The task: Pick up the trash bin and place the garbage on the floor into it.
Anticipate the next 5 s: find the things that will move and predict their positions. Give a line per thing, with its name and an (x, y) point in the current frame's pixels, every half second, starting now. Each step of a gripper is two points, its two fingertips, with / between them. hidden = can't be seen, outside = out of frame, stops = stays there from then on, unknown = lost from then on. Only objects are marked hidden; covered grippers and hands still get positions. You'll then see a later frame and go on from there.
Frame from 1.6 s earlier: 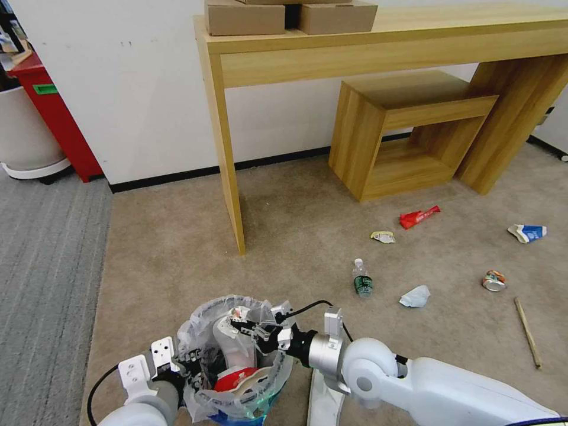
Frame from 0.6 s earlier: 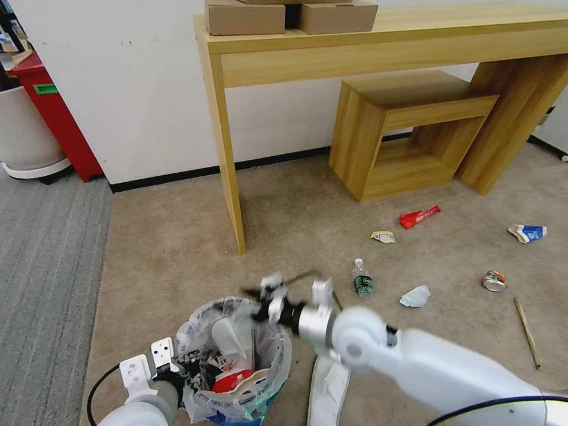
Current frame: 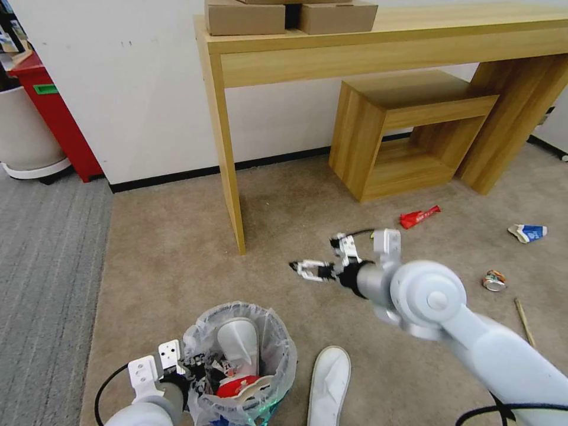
trash bin with plastic liner: (240, 367) (239, 369) (239, 370) (239, 369) (239, 366) (241, 363) (247, 364) stops
small crumpled wrapper: (226, 367) (226, 371) (226, 373) (226, 372) (226, 368) (229, 366) (234, 368) (239, 370) (240, 367) (237, 369) (236, 370)
robot's left gripper: (198, 358)/(198, 357) (199, 361)/(199, 361) (197, 365)/(197, 365) (198, 365)/(198, 365) (195, 357)/(195, 357) (201, 357)/(201, 357) (207, 359)/(207, 359) (210, 359)/(210, 359) (210, 356)/(210, 356) (208, 358)/(208, 358) (207, 360)/(207, 360)
robot's right gripper: (324, 265)/(291, 262) (335, 313)/(299, 312) (353, 339)/(317, 344) (364, 347)/(328, 354) (353, 365)/(319, 372) (351, 372)/(317, 379) (347, 376)/(314, 382) (341, 376)/(310, 383) (337, 377)/(317, 380) (327, 375)/(324, 375) (326, 367)/(326, 367)

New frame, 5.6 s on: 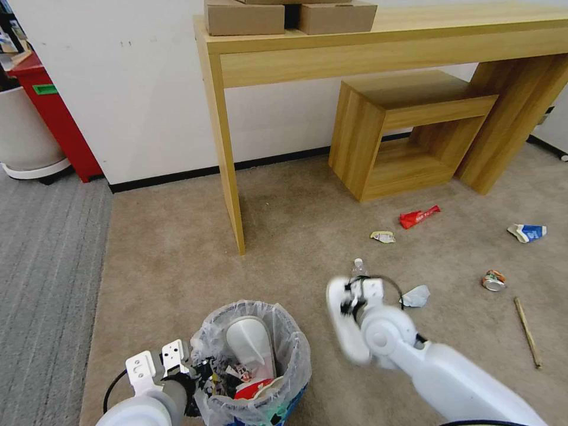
trash bin with plastic liner: (251, 365) (253, 367) (253, 364) (254, 362) (257, 364) (257, 362) (257, 363) (248, 356) (234, 343) (231, 336) (239, 340)
white slipper: (348, 320) (301, 229) (244, 267) (223, 312) (223, 324) (221, 319) (227, 325) (222, 321) (209, 312) (220, 321) (229, 324)
robot's left gripper: (208, 361)/(208, 361) (209, 363)/(210, 363) (212, 363)/(212, 363) (216, 358)/(216, 358) (221, 361)/(221, 361) (220, 358)/(220, 358) (220, 359)/(220, 359) (216, 351)/(216, 351) (197, 338)/(197, 338) (186, 330)/(186, 330) (201, 335)/(201, 335)
robot's right gripper: (347, 300)/(347, 300) (310, 213)/(310, 213) (241, 247)/(241, 247) (225, 291)/(225, 291) (222, 307)/(222, 307) (222, 304)/(222, 304) (222, 301)/(222, 301) (242, 229)/(225, 241) (271, 218)/(241, 234) (273, 219)/(243, 234) (312, 190)/(281, 198)

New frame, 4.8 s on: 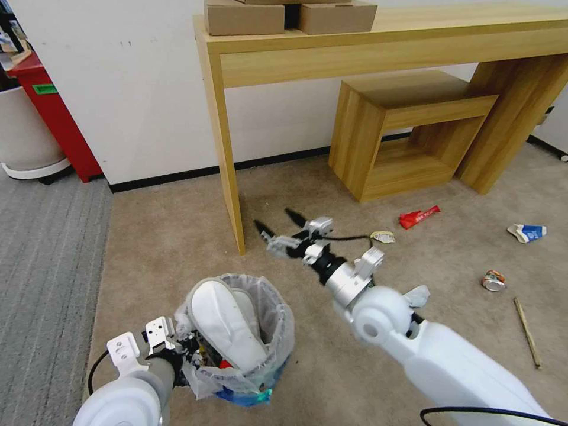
trash bin with plastic liner: (236, 339) (243, 341) (252, 335) (250, 329) (240, 322) (236, 321) (238, 325) (240, 330) (240, 330) stops
white slipper: (226, 325) (232, 323) (241, 318) (239, 313) (229, 307) (226, 307) (228, 311) (229, 316) (230, 316) stops
plastic bottle with green label: (362, 279) (362, 279) (362, 279) (362, 279) (362, 279) (362, 279) (362, 281) (365, 296) (369, 308) (370, 311) (362, 307)
robot's left gripper: (195, 334)/(195, 334) (200, 333)/(200, 333) (209, 325)/(209, 325) (208, 316)/(209, 316) (197, 312)/(197, 312) (191, 310)/(191, 310) (193, 316)/(194, 315) (196, 319)/(197, 319) (198, 320)/(198, 320) (198, 319)/(198, 319) (202, 323)/(202, 323)
robot's right gripper: (289, 208)/(259, 219) (363, 172)/(327, 182) (461, 193)/(413, 201) (547, 223)/(486, 217) (538, 250)/(485, 235) (509, 253)/(456, 241) (499, 254)/(447, 244) (490, 249)/(440, 241) (481, 243)/(432, 237) stops

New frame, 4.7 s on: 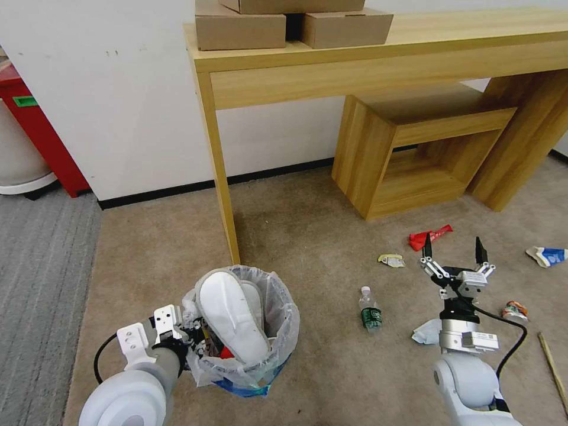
trash bin with plastic liner: (242, 331) (244, 334) (246, 337) (248, 338) (250, 340) (248, 343) (242, 343) (238, 344) (237, 345) (238, 350) (238, 354)
white slipper: (233, 317) (234, 319) (236, 321) (238, 323) (240, 325) (239, 328) (232, 328) (228, 330) (227, 331) (229, 336) (229, 340)
plastic bottle with green label: (370, 311) (356, 305) (337, 301) (329, 306) (331, 319) (334, 333) stops
robot's left gripper: (200, 321)/(200, 320) (202, 324)/(203, 324) (205, 326)/(205, 326) (205, 327)/(205, 327) (208, 327)/(208, 327) (207, 330)/(207, 330) (200, 330)/(200, 330) (196, 334)/(196, 334) (195, 336)/(195, 336) (196, 340)/(196, 340) (196, 343)/(196, 343)
robot's right gripper: (481, 240)/(431, 235) (486, 239)/(435, 235) (493, 239)/(441, 234) (473, 240)/(423, 237) (471, 238)/(422, 236) (473, 238)/(423, 237) (431, 236)/(392, 231) (384, 301)/(351, 298) (369, 309)/(337, 310) (356, 325)/(325, 326) (347, 329)/(316, 330)

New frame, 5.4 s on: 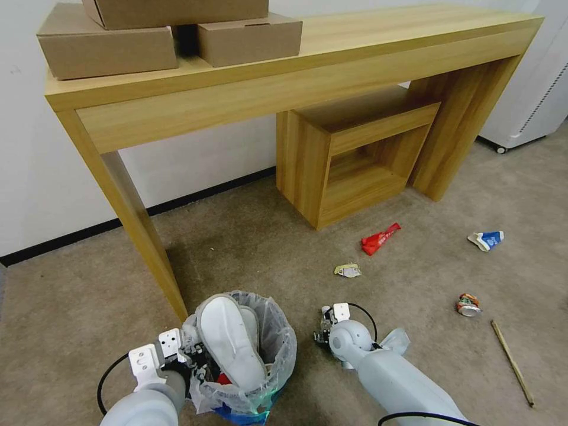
plastic bottle with green label: (334, 333) (334, 333) (334, 334) (311, 308) (287, 282) (263, 268) (235, 302) (221, 313) (216, 310) (228, 305) (240, 300)
robot's right gripper: (348, 332)/(318, 333) (343, 335)/(318, 337) (339, 338)/(324, 339) (355, 273)/(350, 273) (321, 225)/(317, 227) (256, 268)/(252, 271) (226, 304)/(222, 308) (223, 308)/(212, 324) (233, 287)/(208, 320) (236, 282)/(211, 315) (251, 284)/(227, 317)

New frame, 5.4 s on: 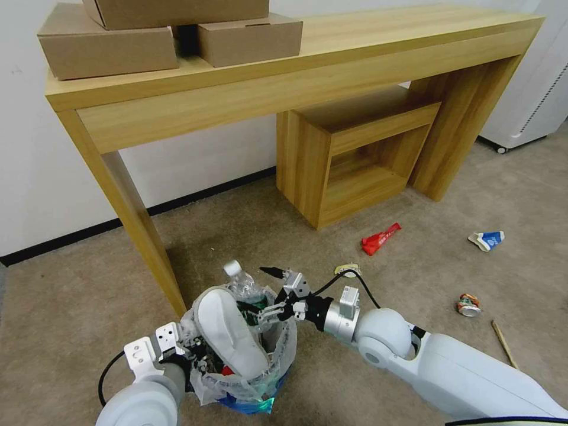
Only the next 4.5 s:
trash bin with plastic liner: (240, 350) (241, 348) (244, 344) (247, 343) (251, 341) (253, 338) (255, 337) (257, 341) (260, 348) (262, 355)
white slipper: (231, 334) (231, 335) (232, 330) (235, 328) (238, 327) (240, 324) (241, 322) (244, 326) (247, 334) (250, 342)
plastic bottle with green label: (250, 296) (262, 328) (264, 324) (268, 323) (271, 323) (273, 319) (275, 317) (278, 321) (280, 329) (282, 337)
robot's left gripper: (198, 340)/(198, 340) (200, 341)/(201, 341) (202, 336)/(202, 336) (207, 336)/(207, 335) (210, 334)/(210, 334) (211, 327)/(211, 327) (212, 326)/(212, 325) (214, 330)/(214, 330) (217, 338)/(218, 338) (219, 344)/(219, 344)
robot's right gripper: (260, 270)/(237, 303) (271, 254)/(245, 282) (344, 202)/(310, 216) (420, 201)/(378, 210) (459, 217)/(413, 219) (447, 282)/(409, 280) (430, 313)/(395, 315) (422, 328)/(389, 327) (426, 335)/(392, 335) (416, 339)/(384, 339)

